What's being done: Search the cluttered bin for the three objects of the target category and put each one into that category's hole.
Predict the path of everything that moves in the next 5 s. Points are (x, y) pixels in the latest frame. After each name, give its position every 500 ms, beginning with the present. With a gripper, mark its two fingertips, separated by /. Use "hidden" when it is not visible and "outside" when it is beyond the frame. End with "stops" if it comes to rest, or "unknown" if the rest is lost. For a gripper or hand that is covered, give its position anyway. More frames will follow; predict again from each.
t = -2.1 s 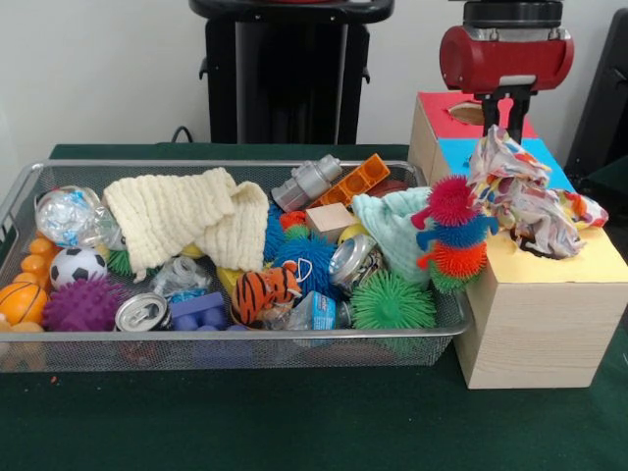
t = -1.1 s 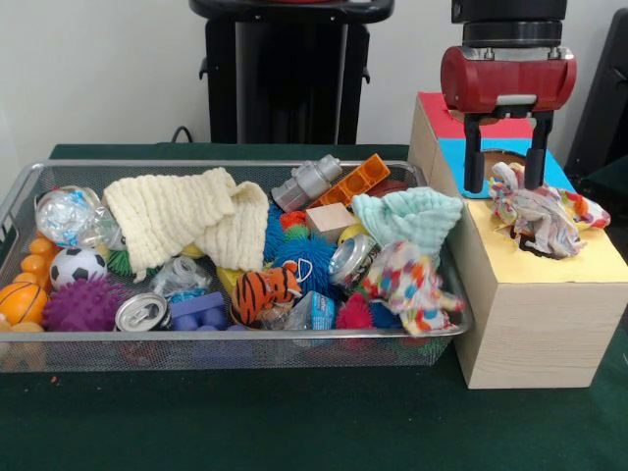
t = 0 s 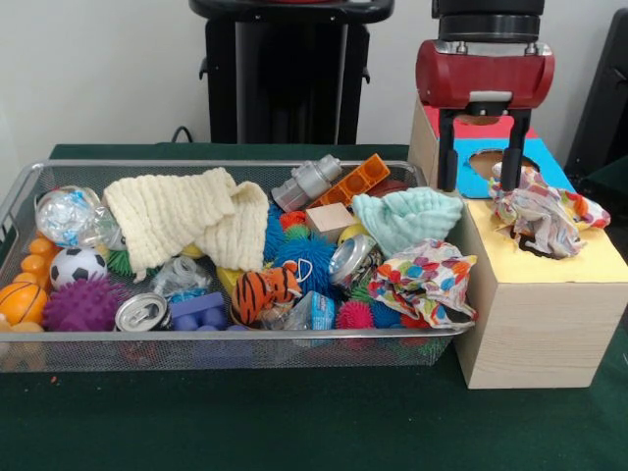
gripper: (496, 189)/(452, 189) (464, 205)/(417, 205) (426, 251)/(381, 250) (412, 270)/(371, 270) (425, 264)/(384, 264) (437, 256)/(397, 256) (424, 266)/(384, 267) (409, 277)/(370, 278) (423, 272)/(383, 274) (454, 271)/(414, 275) (458, 274)/(419, 280)

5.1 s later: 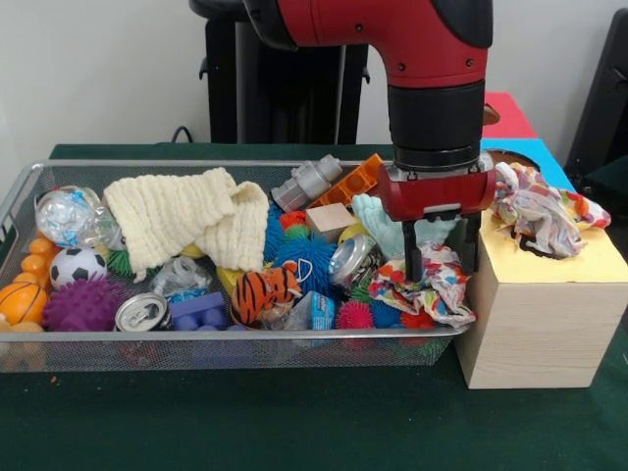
crumpled polka-dot paper: (424, 286) (425, 286) (435, 288) (442, 266) (452, 203) (478, 127) (517, 44) (589, 13) (576, 17) (542, 41) (527, 78)
gripper: (458, 275)/(419, 280) (456, 275)/(417, 280) (452, 279)/(452, 279) (453, 265)/(453, 265) (464, 192)/(464, 192) (488, 108)/(488, 108) outside outside outside outside (532, 44)/(532, 44)

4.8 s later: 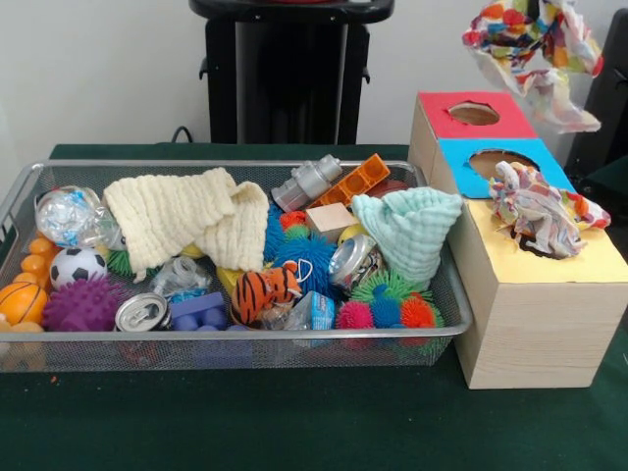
crumpled polka-dot paper: (536, 57) (518, 100) (510, 133) (515, 148) (516, 156) (518, 158) (528, 165) (534, 171) (531, 175) (528, 181) (531, 187)
crumpled polka-dot paper: (544, 210) (544, 210) (544, 210) (545, 212) (545, 213) (546, 213) (550, 215) (551, 217) (550, 217) (549, 220) (550, 222)
gripper: (545, 18)/(545, 18) (519, 73)/(519, 73) (519, 107)/(519, 107) (525, 124)/(525, 124) (524, 132)/(524, 132) (525, 132)/(525, 132) (539, 136)/(539, 136) (549, 147)/(549, 147) (539, 152)/(539, 152) (536, 161)/(536, 161) (539, 172)/(539, 172)

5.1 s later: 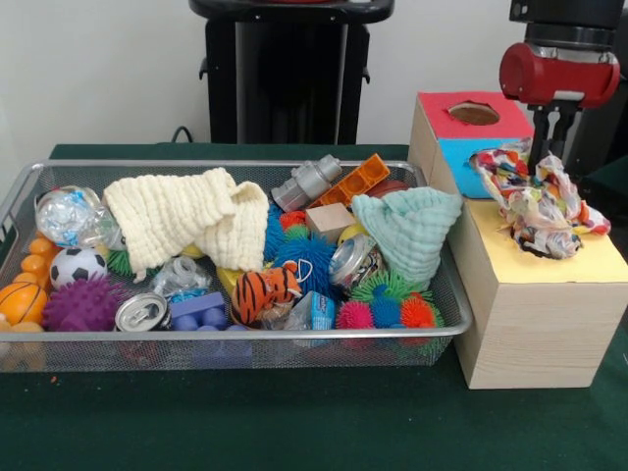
crumpled polka-dot paper: (532, 188) (544, 194) (562, 198) (560, 213) (533, 236) (523, 243) (522, 243) (522, 243) (525, 235) (534, 210) (536, 209)
gripper: (540, 173)/(540, 173) (555, 178)/(555, 178) (581, 182)/(581, 182) (583, 195)/(583, 195) (541, 231)/(541, 231) (531, 238)/(531, 238) (531, 238)/(531, 238) (530, 238)/(530, 238) (532, 226)/(532, 226) (544, 193)/(544, 193) (547, 191)/(547, 191)

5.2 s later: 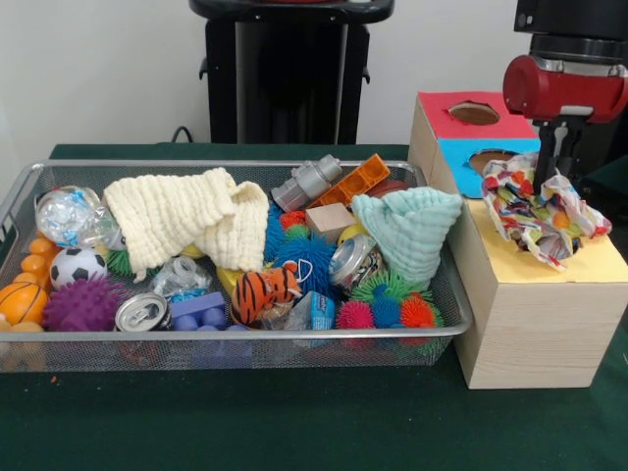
crumpled polka-dot paper: (537, 209) (534, 213) (539, 215) (551, 219) (555, 222) (555, 224) (554, 229) (555, 231) (555, 231) (552, 232) (546, 235)
crumpled polka-dot paper: (554, 222) (555, 223) (555, 226) (555, 227) (554, 228) (554, 229) (555, 231) (556, 233) (556, 233) (556, 235) (552, 241)
gripper: (547, 191)/(547, 191) (541, 201)/(541, 201) (545, 208)/(545, 208) (557, 214)/(557, 214) (564, 216)/(564, 216) (560, 223)/(560, 223) (559, 232)/(559, 232) (559, 236)/(559, 236) (560, 237)/(560, 237) (551, 242)/(551, 242) (542, 250)/(542, 250)

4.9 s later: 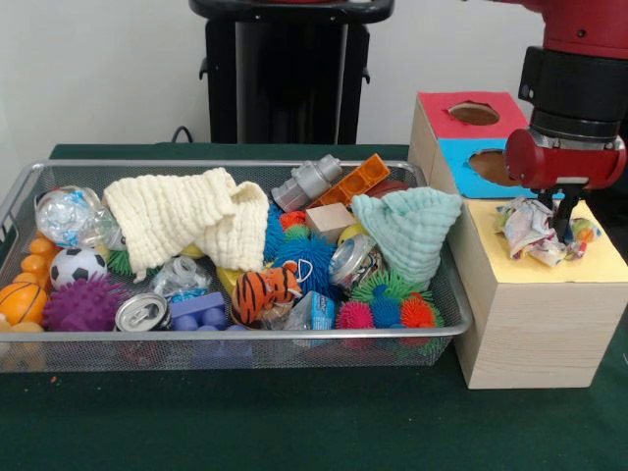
crumpled polka-dot paper: (547, 235) (545, 235) (537, 244) (535, 250) (534, 250) (531, 248) (526, 243) (519, 235) stops
gripper: (543, 250)/(543, 250) (541, 252)/(541, 252) (534, 267)/(534, 267) (530, 286)/(530, 286) (531, 286)/(528, 286) (540, 284)/(517, 285) (546, 254)/(523, 256) (563, 156)/(533, 157) (553, 110)/(553, 110) (528, 113)/(528, 113) (490, 135)/(490, 135)

